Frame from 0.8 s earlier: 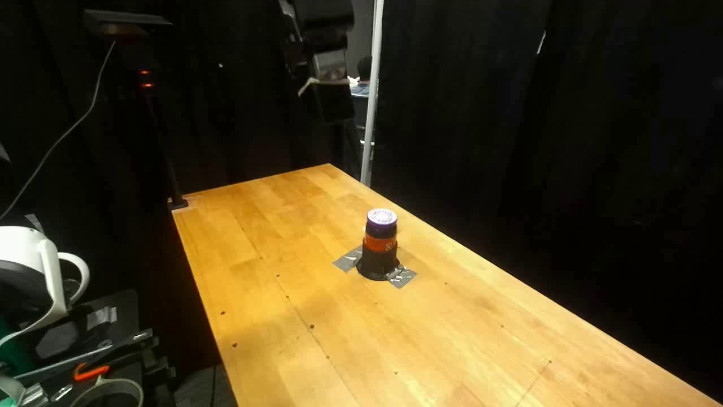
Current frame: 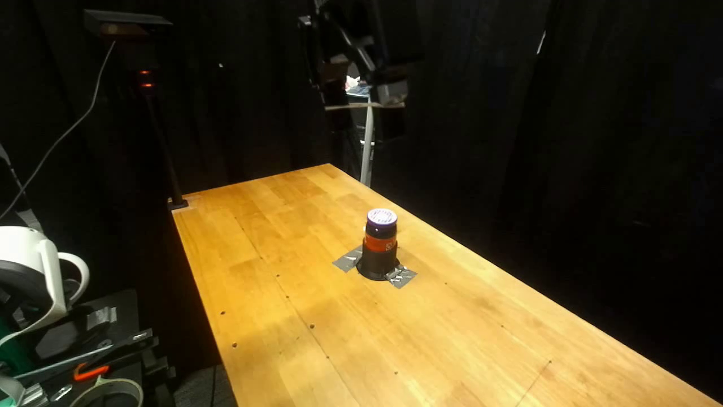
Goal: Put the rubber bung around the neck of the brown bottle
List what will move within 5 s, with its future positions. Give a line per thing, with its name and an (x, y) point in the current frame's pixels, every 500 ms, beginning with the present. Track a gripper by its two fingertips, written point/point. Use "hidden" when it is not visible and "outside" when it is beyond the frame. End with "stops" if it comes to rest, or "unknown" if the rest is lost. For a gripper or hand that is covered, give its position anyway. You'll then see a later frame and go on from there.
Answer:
beige rubber band: (364, 106) (390, 135) (416, 164) (426, 186) (421, 201) (399, 212) (391, 217) (389, 220) (386, 221) (381, 224) (375, 230)
gripper: (395, 142)/(347, 134) (450, 171)/(397, 149) (430, 194)/(394, 167) (436, 215)/(407, 187) (429, 226)/(404, 200) (403, 237)/(381, 210) (394, 241)/(371, 216) (393, 247)/(370, 224) (397, 243)/(371, 224) (392, 243)/(365, 225) (383, 253)/(355, 235)

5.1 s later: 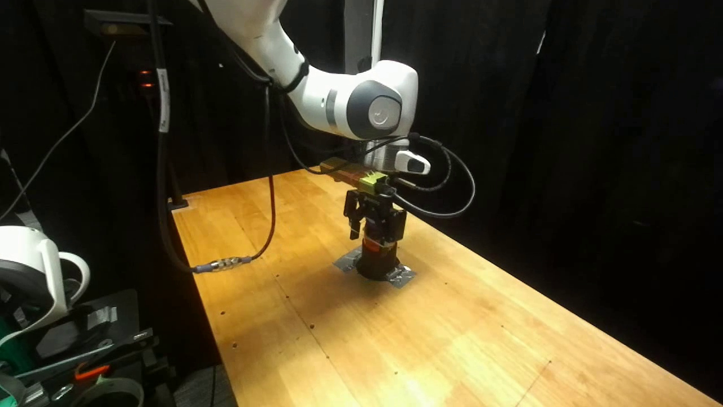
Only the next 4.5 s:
gripper: (382, 255)/(354, 238) (374, 260)/(361, 255) (361, 274)/(357, 273) (370, 261)/(364, 260) (356, 266)/(351, 265) (385, 244)/(381, 244) (380, 243)/(376, 244) (366, 244)/(361, 245) (358, 260)/(352, 261) (407, 270)/(377, 271)

